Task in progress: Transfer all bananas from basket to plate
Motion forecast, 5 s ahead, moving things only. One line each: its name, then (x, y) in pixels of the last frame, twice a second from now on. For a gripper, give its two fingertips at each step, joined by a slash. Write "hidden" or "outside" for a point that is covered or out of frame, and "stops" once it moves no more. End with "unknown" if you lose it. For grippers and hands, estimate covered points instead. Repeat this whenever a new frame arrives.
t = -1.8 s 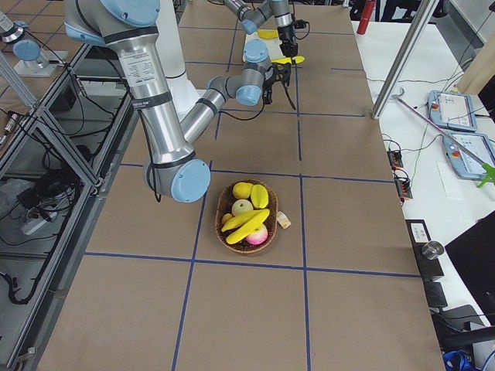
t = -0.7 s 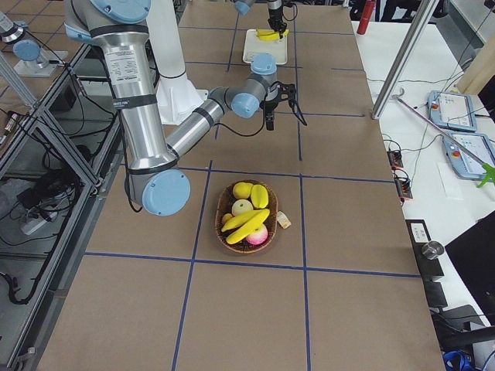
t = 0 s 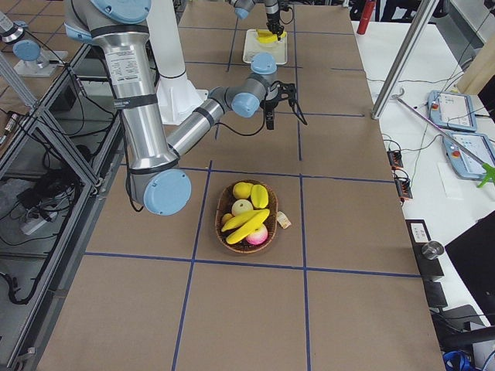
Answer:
robot's left gripper: (275, 39)/(279, 40) (276, 32)/(281, 35) (280, 22)/(289, 23) (286, 25)/(292, 26) (280, 38)/(284, 38) (279, 42)/(282, 42) stops
robot's right gripper: (271, 111)/(271, 128) (270, 110)/(271, 128) (270, 112)/(271, 129) (267, 127)/(269, 145) (257, 155)/(263, 173) (244, 181)/(253, 201) (237, 206)/(251, 226) (233, 219)/(247, 239) (232, 224)/(245, 243) (236, 224)/(247, 239) (237, 226)/(245, 237)

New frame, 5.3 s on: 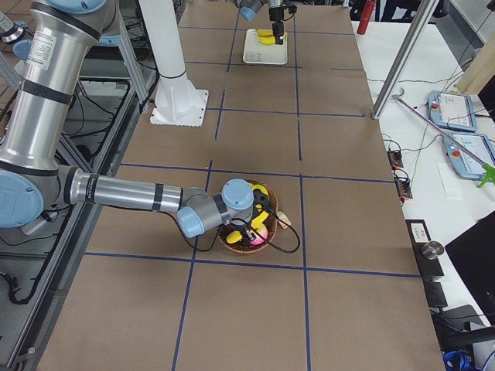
yellow banana: (248, 227) (259, 213) (270, 199) (279, 181) (278, 151) (277, 121) (276, 94) (277, 82) (277, 75) (276, 73) (275, 71)
robot's left gripper: (277, 45)/(281, 45) (277, 45)/(281, 45) (277, 45)/(281, 46) (277, 46)/(281, 46) (278, 47)/(282, 47) (280, 53)/(285, 51) (283, 62)/(289, 58) (286, 65)/(293, 60) (286, 68)/(292, 64) (284, 71)/(290, 67) (281, 73)/(287, 70)
robot's right gripper: (238, 227)/(245, 236) (240, 227)/(246, 235) (250, 215)/(255, 223) (266, 181)/(270, 190) (269, 144)/(271, 152) (268, 111)/(269, 119) (267, 92)/(268, 99) (263, 81)/(265, 88) (263, 73)/(264, 80) (262, 70)/(263, 77) (262, 69)/(263, 76)

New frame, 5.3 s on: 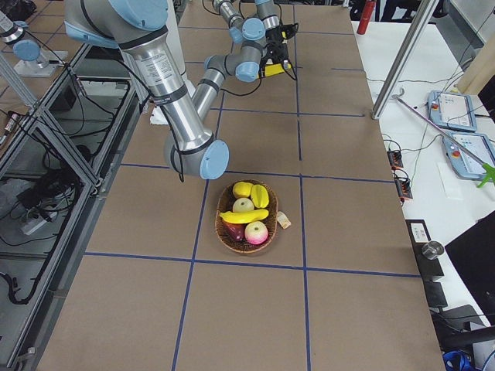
yellow banana: (275, 70) (275, 70) (275, 71) (275, 71) (274, 64) (273, 56) (273, 52) (272, 48) stops
robot's left gripper: (282, 74)/(286, 71) (283, 74)/(285, 72) (283, 74)/(285, 72) (283, 74)/(286, 73) (285, 73)/(288, 73) (280, 60)/(283, 62) (281, 45)/(285, 47) (280, 39)/(284, 40) (277, 41)/(281, 43) (281, 38)/(285, 40) (281, 37)/(286, 40)
robot's right gripper: (261, 69)/(262, 76) (261, 69)/(263, 77) (262, 66)/(263, 79) (262, 63)/(264, 81) (262, 68)/(263, 86) (266, 81)/(266, 98) (272, 92)/(272, 109) (272, 108)/(273, 124) stops

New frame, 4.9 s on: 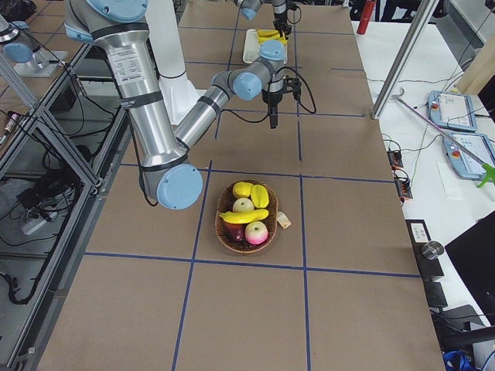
yellow banana: (244, 216) (244, 216) (244, 216) (244, 216) (244, 216) (244, 216) (244, 216) (244, 216) (244, 214) (244, 211) (255, 195)
robot's left gripper: (281, 37)/(286, 40) (280, 30)/(289, 34) (283, 28)/(291, 30) (281, 35)/(287, 36) (279, 37)/(284, 39) (278, 37)/(284, 39) (278, 38)/(284, 39) (278, 38)/(283, 40) (277, 39)/(282, 41) (276, 41)/(281, 43) (275, 43)/(280, 45)
robot's right gripper: (271, 111)/(273, 127) (271, 112)/(273, 128) (266, 126)/(270, 143) (253, 152)/(259, 170) (239, 172)/(245, 191) (232, 197)/(237, 219) (233, 206)/(236, 228) (233, 207)/(236, 226) (234, 210)/(236, 223) (235, 209)/(237, 219) (242, 203)/(244, 213)

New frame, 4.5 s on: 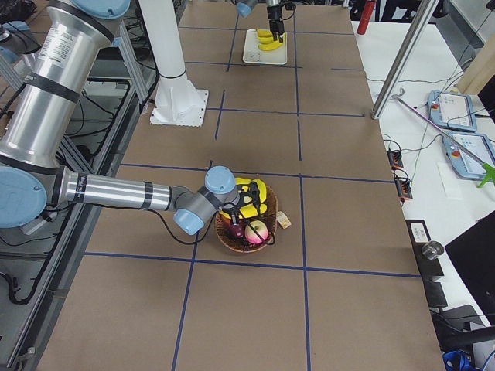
yellow banana: (244, 212) (255, 196) (266, 180) (277, 159) (287, 122) (286, 105) (282, 92) (279, 82) stops
robot's left gripper: (276, 41)/(281, 43) (275, 42)/(280, 44) (274, 45)/(279, 47) (277, 51)/(281, 51) (277, 55)/(284, 53) (279, 63)/(291, 61) (280, 71)/(294, 70) (283, 77)/(297, 76) (280, 80)/(294, 80) stops
robot's right gripper: (235, 209)/(237, 219) (242, 203)/(244, 214) (252, 186)/(254, 196) (272, 157)/(274, 167) (280, 119)/(281, 128) (276, 94)/(277, 103) (271, 83)/(272, 92) (268, 80)/(269, 89) stops

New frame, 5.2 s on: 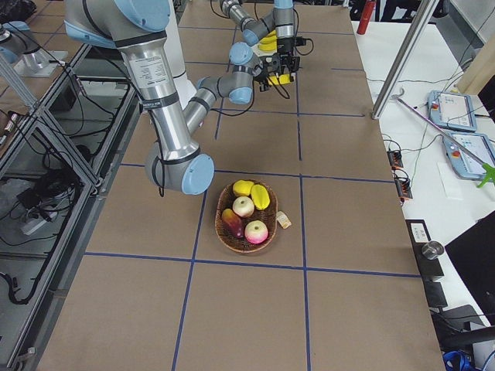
yellow banana: (278, 80) (278, 79) (279, 79) (280, 78) (277, 67) (274, 55) (270, 43) (271, 45) (272, 51) stops
robot's left gripper: (282, 82)/(291, 82) (283, 83)/(290, 83) (284, 82)/(289, 82) (284, 82)/(290, 82) (290, 74)/(295, 74) (286, 61)/(290, 63) (277, 46)/(280, 49) (275, 40)/(278, 43) (279, 46)/(283, 48) (283, 42)/(287, 44) (281, 39)/(289, 42)
robot's right gripper: (268, 78)/(269, 86) (268, 76)/(269, 85) (269, 73)/(270, 87) (270, 70)/(271, 89) (272, 73)/(272, 92) (276, 87)/(276, 105) (272, 105)/(275, 121) (270, 122)/(275, 138) stops

